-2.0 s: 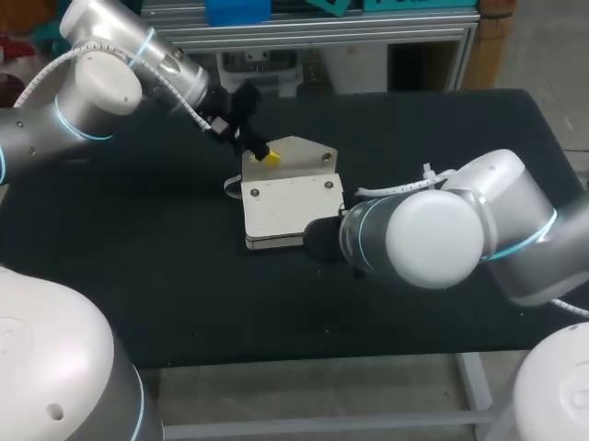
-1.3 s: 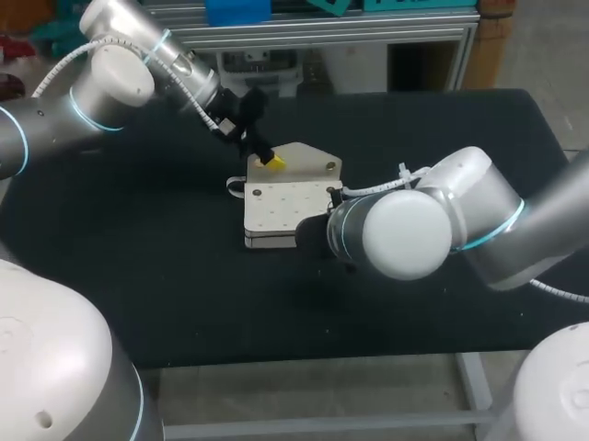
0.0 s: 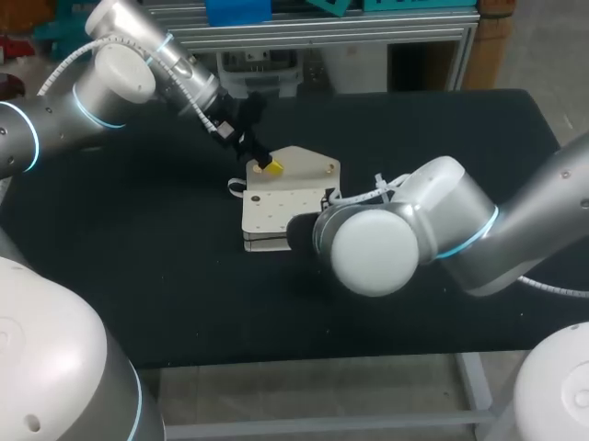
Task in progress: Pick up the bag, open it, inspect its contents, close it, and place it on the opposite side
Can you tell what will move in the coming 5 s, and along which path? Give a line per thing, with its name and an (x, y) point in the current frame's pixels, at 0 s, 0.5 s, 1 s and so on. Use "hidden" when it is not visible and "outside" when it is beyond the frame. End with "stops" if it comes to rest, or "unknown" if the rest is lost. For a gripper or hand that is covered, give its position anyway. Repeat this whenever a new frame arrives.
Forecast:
white handbag: (291, 201) (291, 209) (291, 217) (291, 219) (290, 217) (290, 219) stops
robot's left gripper: (276, 166) (278, 174) (278, 200) (275, 199) (273, 190) (273, 211) (271, 208) (271, 205) (263, 208) (275, 210) (271, 213)

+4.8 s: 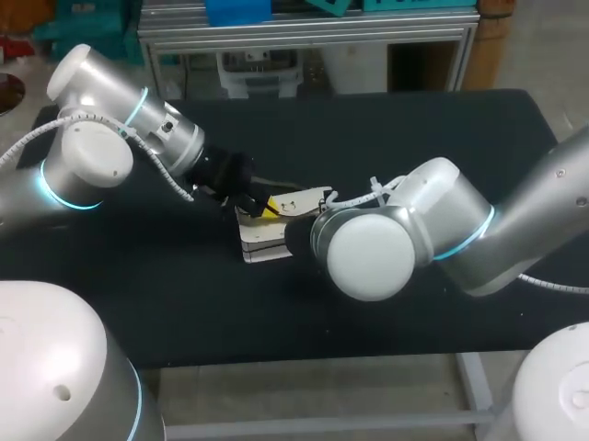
robot's left gripper: (272, 210) (273, 197) (269, 195) (274, 202) (273, 199) (272, 209) (273, 213) (272, 210) (264, 212) (261, 205) (264, 216)

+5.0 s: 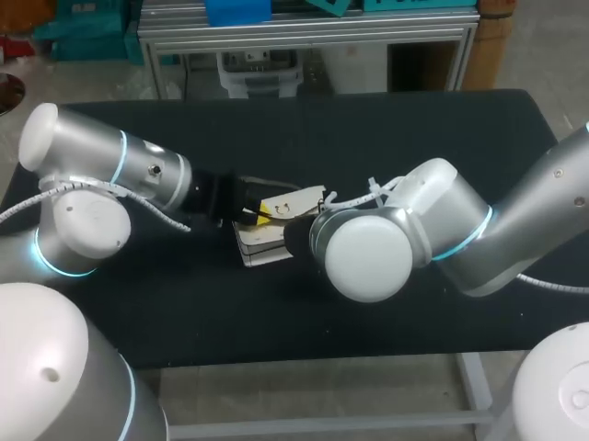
robot's left gripper: (264, 215) (265, 214) (263, 211) (259, 211) (249, 198) (250, 187) (249, 181) (241, 189) (235, 194) (232, 195) (227, 191)
robot's right gripper: (325, 223) (325, 222) (325, 222) (325, 222) (325, 222) (325, 222) (337, 198) (350, 177) (357, 159) (352, 149) (352, 148)

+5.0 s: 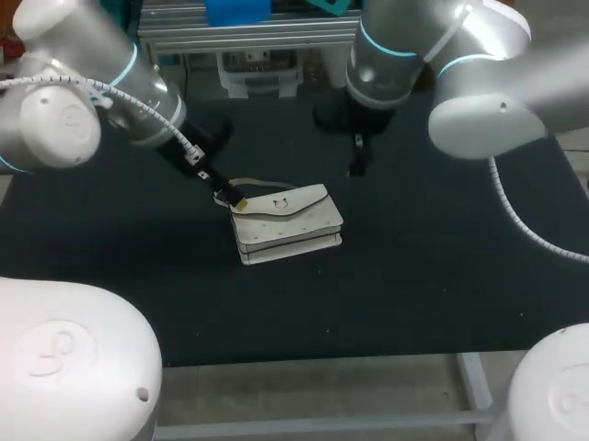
robot's left gripper: (227, 191) (229, 193) (237, 185) (226, 183) (216, 186) (217, 200) (226, 205) (228, 208) (233, 212) (235, 216) (237, 215)
robot's right gripper: (352, 148) (351, 147) (350, 137) (345, 137) (343, 141) (331, 157) (333, 173) (326, 188) (319, 197) (321, 204) (320, 204)

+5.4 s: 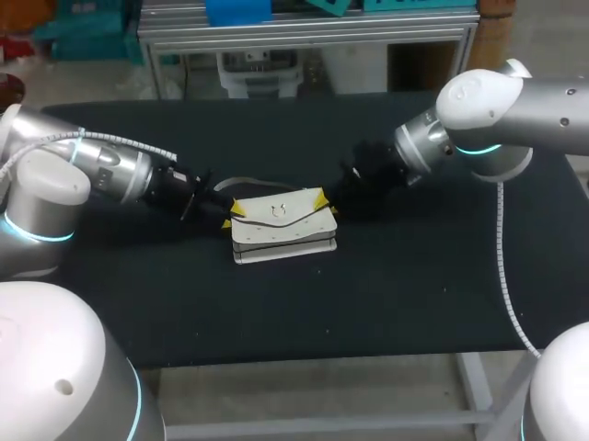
robot's left gripper: (236, 217) (238, 212) (238, 217) (237, 216) (237, 214) (238, 218) (239, 215) (235, 215) (223, 214) (212, 214) (199, 214)
robot's right gripper: (322, 209) (322, 199) (319, 202) (322, 206) (320, 204) (323, 208) (319, 202) (320, 202) (324, 215) (326, 222) (327, 226)

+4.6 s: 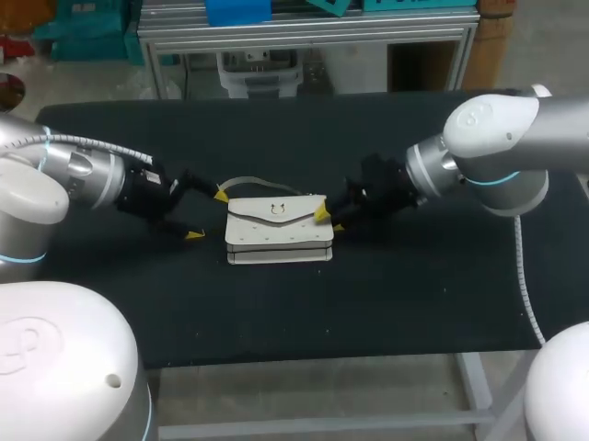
white handbag: (279, 230) (277, 230) (314, 209) (350, 194) (387, 178) (423, 163) (465, 146) (490, 138) (502, 134) (497, 134) (494, 133)
robot's left gripper: (208, 214) (199, 216) (184, 208) (185, 199) (181, 194) (171, 187) (166, 182) (166, 178) stops
robot's right gripper: (326, 222) (327, 227) (363, 202) (392, 189) (403, 180) (472, 149) (513, 134) (538, 127) (550, 126) (542, 126) (557, 118)

